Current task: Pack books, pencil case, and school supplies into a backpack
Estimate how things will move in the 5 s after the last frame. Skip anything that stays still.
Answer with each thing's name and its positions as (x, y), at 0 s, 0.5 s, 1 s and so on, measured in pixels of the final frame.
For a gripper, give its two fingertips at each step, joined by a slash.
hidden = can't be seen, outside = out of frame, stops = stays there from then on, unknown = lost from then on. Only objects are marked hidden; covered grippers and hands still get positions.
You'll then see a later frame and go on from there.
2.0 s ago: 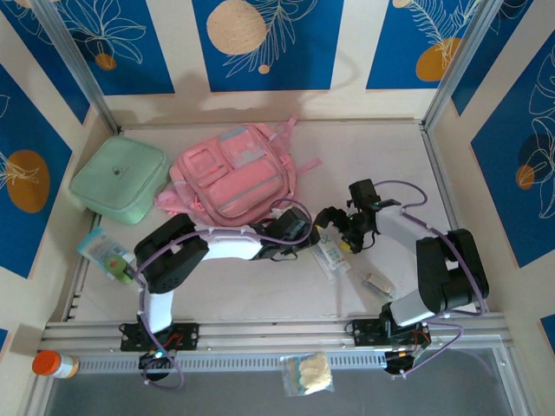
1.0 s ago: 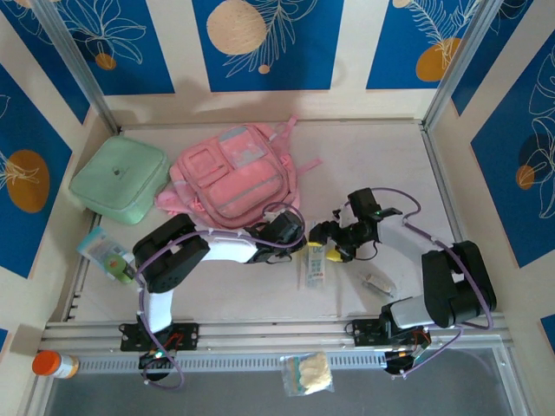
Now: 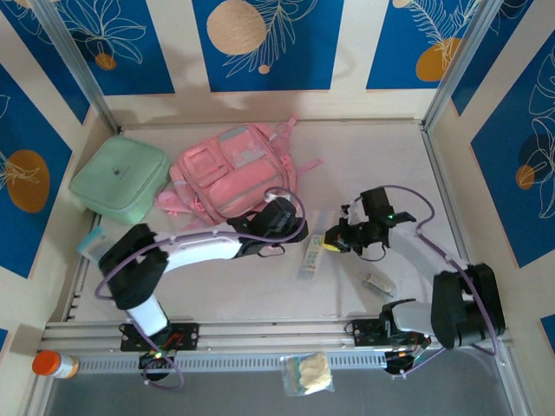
pink backpack: (237, 185) (237, 184) (237, 184) (236, 184) (236, 185) (239, 187) (246, 192) stops
clear plastic stationery packet: (317, 244) (319, 241) (322, 237) (319, 234) (306, 223) (287, 208) (253, 185) hidden hidden hidden hidden
left gripper: (297, 229)/(296, 234) (286, 219)/(284, 224) (275, 209)/(274, 213) (266, 199)/(264, 204) (262, 191)/(260, 196) (259, 181)/(257, 185) (259, 170)/(257, 174) (259, 171)/(257, 176) (259, 186)/(256, 194) (259, 200)/(255, 211) (242, 203)/(236, 217)
right gripper: (322, 244)/(324, 247) (326, 241)/(328, 244) (328, 238)/(331, 241) (326, 233)/(329, 237) (315, 221)/(317, 224) (296, 204)/(299, 208) (261, 184)/(264, 188) (260, 186)/(264, 191) (275, 196)/(280, 202) (291, 206)/(297, 213) (293, 219)/(300, 226)

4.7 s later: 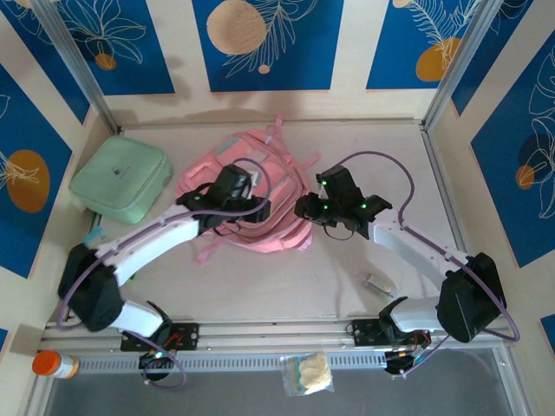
pink backpack: (245, 192) (245, 192) (245, 192) (246, 192) (248, 193) (252, 199) stops
left gripper: (258, 206)/(254, 218) (231, 200)/(225, 216) (209, 196)/(202, 212) (210, 197)/(206, 206) (210, 202)/(207, 207) (214, 210)/(212, 216) (216, 214)/(213, 219) (217, 217)/(215, 223) (219, 219)/(216, 226) stops
right gripper: (297, 211)/(304, 218) (290, 225)/(297, 232) (285, 235)/(293, 244) (290, 233)/(296, 240) (281, 230)/(286, 235) (242, 222)/(248, 231) (224, 225)/(232, 235) (230, 226)/(236, 233) (236, 226)/(240, 232) (241, 228)/(244, 232) (245, 232)/(248, 236)

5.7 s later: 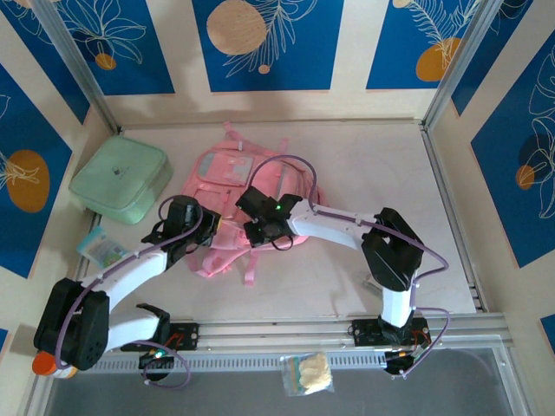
pink backpack: (249, 201) (249, 199) (249, 196) (252, 194) (257, 192) (260, 191) (259, 191) (258, 192) (265, 192) stops
left gripper: (220, 222)/(218, 228) (219, 215)/(216, 221) (217, 208)/(214, 215) (225, 210)/(219, 220) (235, 214)/(227, 229) (247, 219)/(237, 236) (254, 224)/(249, 233) (234, 217)/(230, 224) (226, 198)/(215, 212) (238, 203)/(226, 221) (258, 222)/(249, 239)
right gripper: (251, 237)/(254, 242) (262, 237)/(265, 241) (273, 236)/(276, 240) (272, 236)/(276, 240) (270, 236)/(273, 240) (267, 236)/(271, 240) (269, 236)/(273, 241) (276, 239)/(279, 244) (268, 239)/(272, 244) stops

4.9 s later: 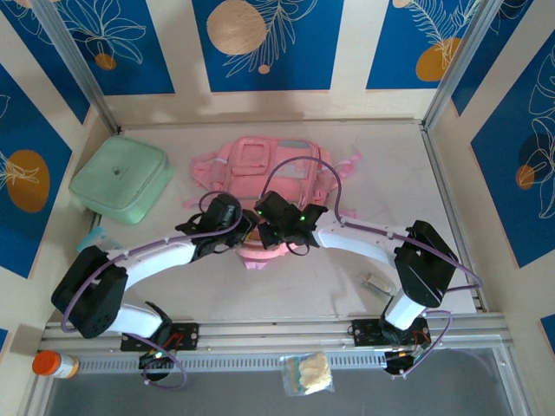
pink backpack: (268, 192) (268, 192) (266, 192) (262, 194) (259, 195) stops
left gripper: (258, 221)/(247, 239) (262, 226)/(257, 237) (255, 228)/(252, 233) (235, 225)/(232, 230) (229, 225)/(225, 231) (234, 222)/(224, 235) (239, 219)/(224, 239) (260, 222)/(246, 242) (259, 221)/(247, 240) (274, 223)/(269, 239) (285, 215)/(290, 231)
right gripper: (265, 239)/(269, 244) (265, 240)/(268, 244) (266, 242)/(269, 246) (276, 238)/(280, 243) (295, 218)/(298, 223) (293, 207)/(299, 213) (291, 196)/(300, 204) (278, 194)/(291, 201) (278, 198)/(289, 203) (279, 199)/(283, 203) (276, 198)/(279, 202)

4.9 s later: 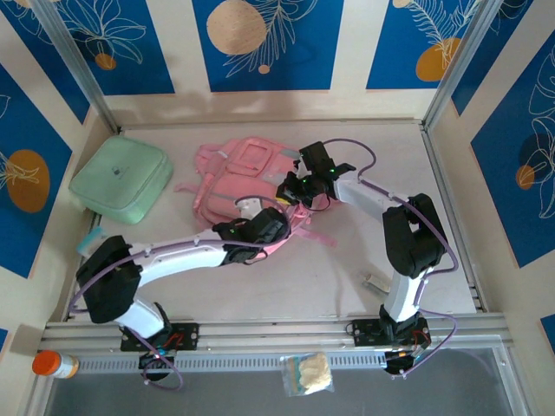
left gripper: (283, 218)/(285, 234) (292, 209)/(302, 223) (278, 215)/(288, 230) (280, 212)/(289, 226) (289, 207)/(297, 219) (288, 206)/(294, 214) (286, 204)/(290, 209) (277, 202)/(279, 208) (267, 206)/(268, 211) (264, 213)/(265, 218) (257, 215)/(258, 221)
right gripper: (276, 198)/(279, 202) (276, 198)/(279, 201) (275, 198)/(279, 201) (275, 198)/(278, 201) (275, 197)/(278, 200) (275, 194)/(279, 198) (277, 192)/(281, 195) (278, 188)/(281, 192) (277, 186)/(282, 192) (275, 185)/(282, 195) (276, 193)/(281, 199)

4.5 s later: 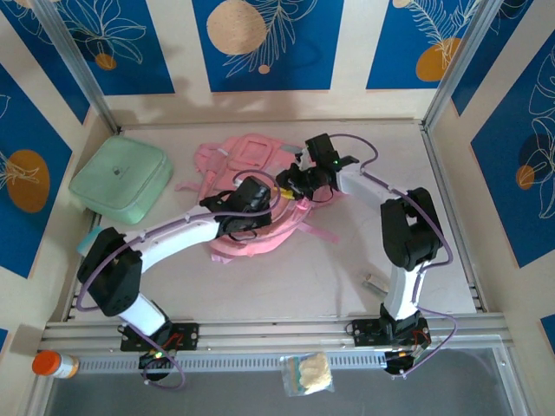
left gripper: (264, 213)/(265, 218) (257, 216)/(258, 221) (255, 217)/(256, 223) (272, 217)/(273, 222) (264, 220)/(265, 225) (251, 224)/(252, 229) (251, 228)/(252, 233) (259, 232)/(259, 237) (242, 230)/(243, 235) (230, 225)/(229, 232) (244, 228)/(237, 245)
right gripper: (275, 185)/(282, 195) (276, 193)/(281, 199) (279, 197)/(283, 201) (289, 182)/(296, 194) (291, 188)/(298, 196) (292, 193)/(299, 198) (295, 187)/(306, 197) (293, 193)/(304, 203) (296, 189)/(304, 195) (296, 189)/(307, 196) (312, 199)/(338, 214)

